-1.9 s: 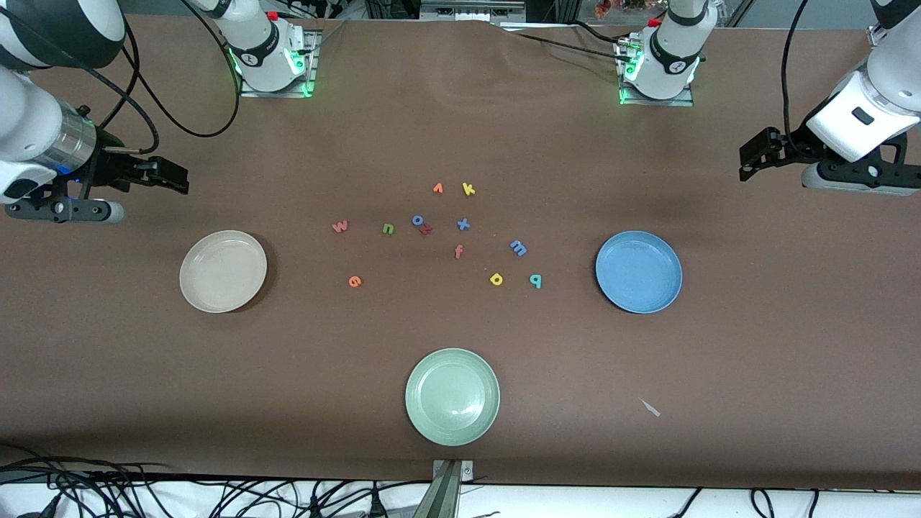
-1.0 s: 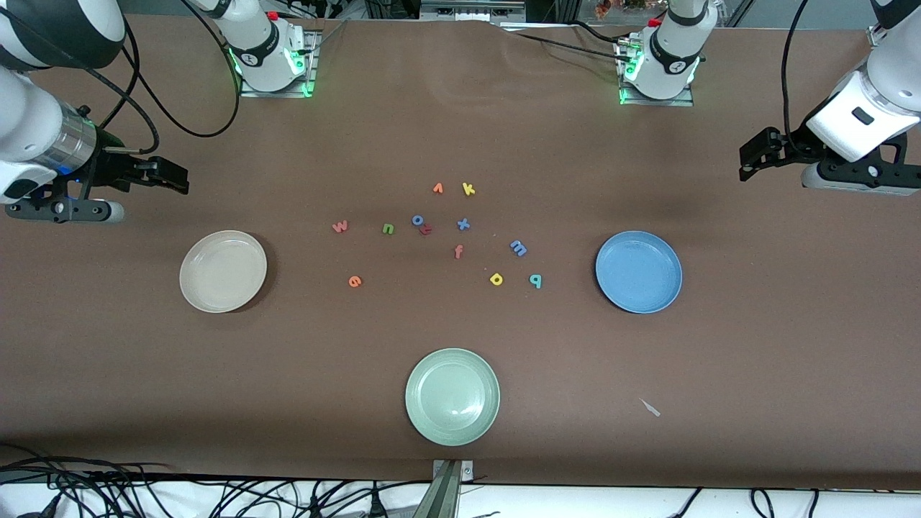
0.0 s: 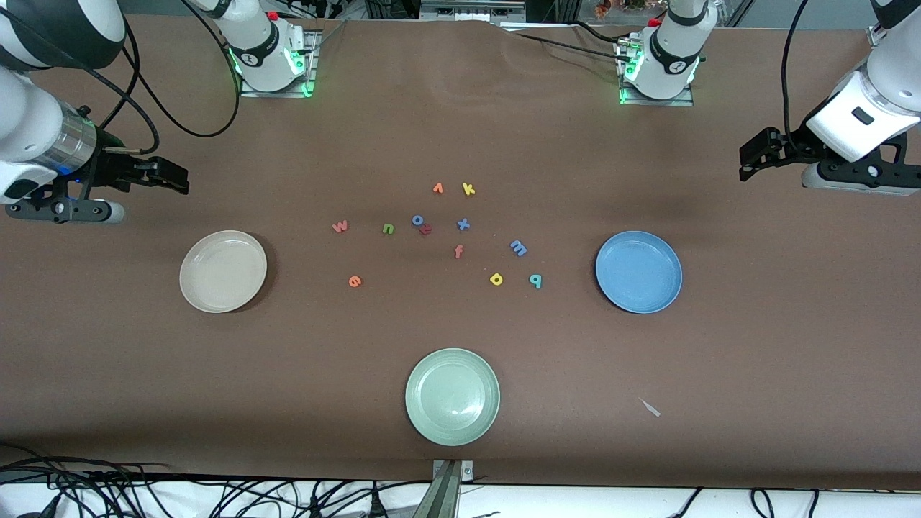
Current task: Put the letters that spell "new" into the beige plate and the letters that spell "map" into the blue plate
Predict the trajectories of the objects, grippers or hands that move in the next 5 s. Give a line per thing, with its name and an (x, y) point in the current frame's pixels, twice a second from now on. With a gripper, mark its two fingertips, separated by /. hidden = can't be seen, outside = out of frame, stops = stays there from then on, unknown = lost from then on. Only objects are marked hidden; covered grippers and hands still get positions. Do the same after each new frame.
robot's right gripper: (132, 187)/(185, 189) (132, 187)/(185, 189) (132, 187)/(185, 189) (132, 187)/(185, 189) (132, 187)/(185, 189) (140, 195)/(192, 195) (204, 228)/(253, 221) (269, 258)/(313, 255) (322, 270)/(362, 271) (331, 279)/(369, 281) (337, 283)/(370, 285)

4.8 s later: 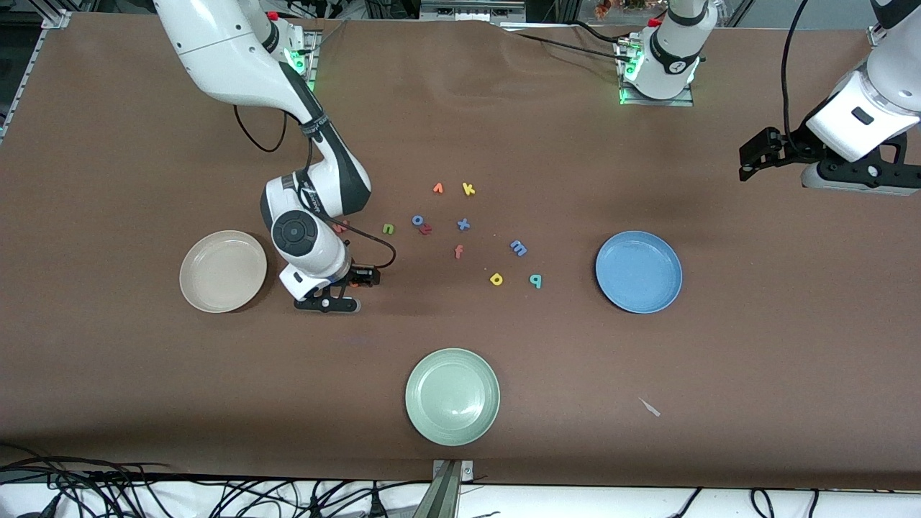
orange letter e: (355, 282) (355, 282) (355, 282) (355, 282) hidden hidden (240, 265) stops
robot's left gripper: (742, 175)/(799, 180) (742, 175)/(799, 180) (740, 175)/(797, 180) (732, 175)/(789, 182) (647, 212)/(695, 225) (564, 263)/(607, 270) (527, 283)/(566, 289) (519, 286)/(557, 294) (519, 287)/(555, 295) (520, 282)/(552, 288) (524, 279)/(551, 284)
robot's right gripper: (334, 281)/(369, 283) (341, 283)/(370, 284) (347, 283)/(367, 284) (350, 283)/(362, 284) (334, 277)/(347, 277) (272, 268)/(285, 266) (230, 264)/(243, 262) (224, 254)/(256, 254) (222, 237)/(256, 250) (263, 222)/(293, 243) (306, 211)/(330, 238)

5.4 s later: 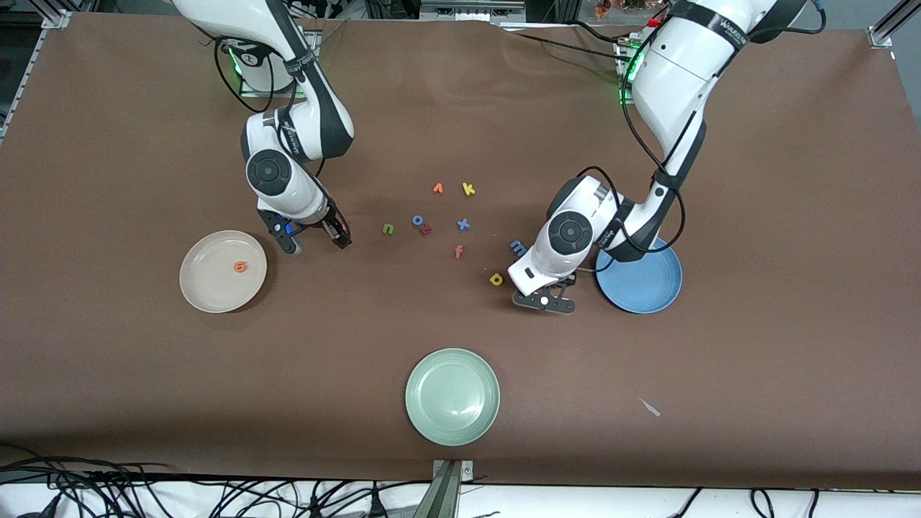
pink letter w: (340, 226) (340, 226) (340, 226) (340, 226) (340, 226) (340, 226) hidden (238, 259) (222, 266) hidden (220, 265)
robot's left gripper: (529, 280)/(545, 283) (530, 279)/(541, 281) (564, 282)/(575, 286) (629, 285)/(641, 290) (630, 279)/(650, 287) (604, 274)/(641, 288) (581, 272)/(620, 282) (537, 252)/(576, 258) (500, 241)/(538, 241) (498, 243)/(534, 236) (502, 246)/(528, 240)
robot's right gripper: (325, 210)/(344, 239) (324, 215)/(340, 240) (330, 219)/(344, 240) (338, 221)/(350, 237) (342, 226)/(348, 234) (342, 226)/(349, 234) (289, 241)/(299, 245) (231, 253)/(243, 254) (221, 257)/(250, 260) (257, 252)/(296, 258) (341, 235)/(379, 242)

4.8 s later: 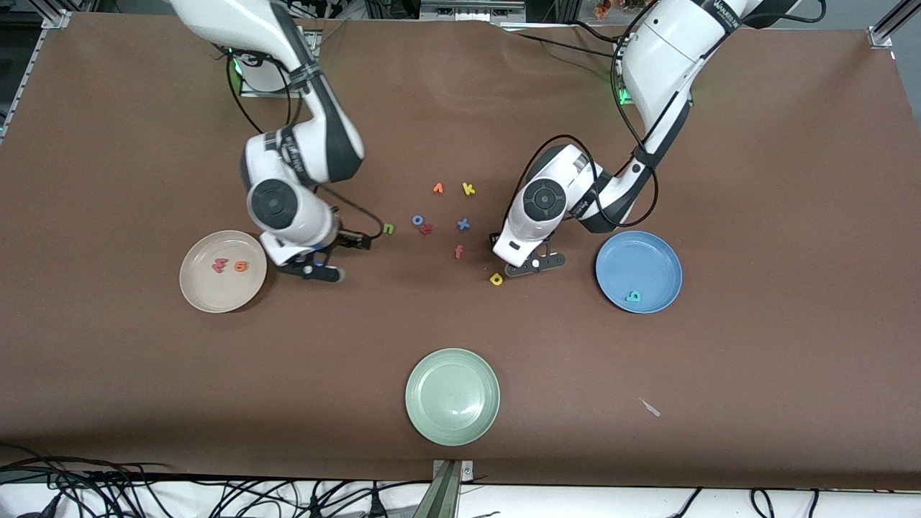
green letter n: (389, 229) hidden hidden (389, 229) (389, 229) (389, 229) (389, 229) hidden hidden (242, 279) (242, 279)
robot's left gripper: (500, 245)/(529, 239) (509, 244)/(520, 242) (523, 244)/(534, 242) (582, 252)/(594, 251) (633, 266)/(644, 266) (617, 270)/(653, 269) (589, 274)/(630, 275) (560, 278)/(601, 276) (540, 282)/(579, 277) (522, 283)/(560, 276) (508, 288)/(545, 277)
robot's right gripper: (320, 238)/(358, 245) (368, 229)/(404, 236) (367, 227)/(400, 238) (375, 225)/(405, 235) (377, 225)/(401, 233) (380, 226)/(397, 232) (385, 228)/(394, 231) (354, 241)/(364, 243) (273, 265)/(284, 266) (228, 273)/(245, 273) (219, 265)/(260, 265)

